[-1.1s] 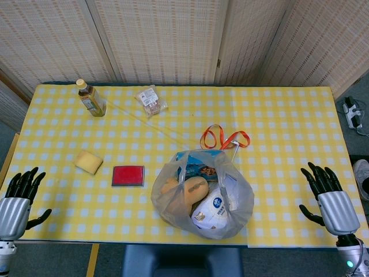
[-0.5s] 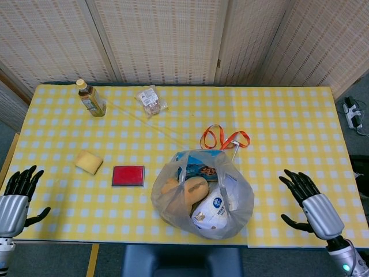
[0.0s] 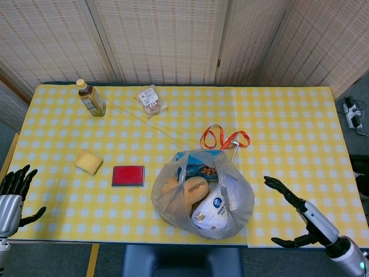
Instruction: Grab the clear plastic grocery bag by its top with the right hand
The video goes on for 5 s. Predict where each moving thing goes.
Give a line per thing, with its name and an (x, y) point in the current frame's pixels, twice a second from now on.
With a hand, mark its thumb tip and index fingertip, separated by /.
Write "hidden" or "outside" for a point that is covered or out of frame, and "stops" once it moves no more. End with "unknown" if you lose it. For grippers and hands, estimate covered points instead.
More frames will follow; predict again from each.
left robot hand: (45, 208)/(36, 170) (41, 208)/(30, 170) (39, 207)/(27, 169) (38, 207)/(26, 168) (38, 207)/(26, 168) (37, 206)/(23, 168) (35, 205)/(20, 167) (33, 204)/(17, 166) (30, 203)/(12, 166) stops
right robot hand: (272, 239)/(265, 178) (264, 241)/(245, 179) (257, 239)/(236, 181) (247, 235)/(226, 181) (228, 227)/(207, 178) (208, 223)/(184, 175) (195, 228)/(170, 179) (182, 224)/(156, 174) (172, 216)/(145, 166) (157, 212)/(130, 164) (161, 177)/(156, 175)

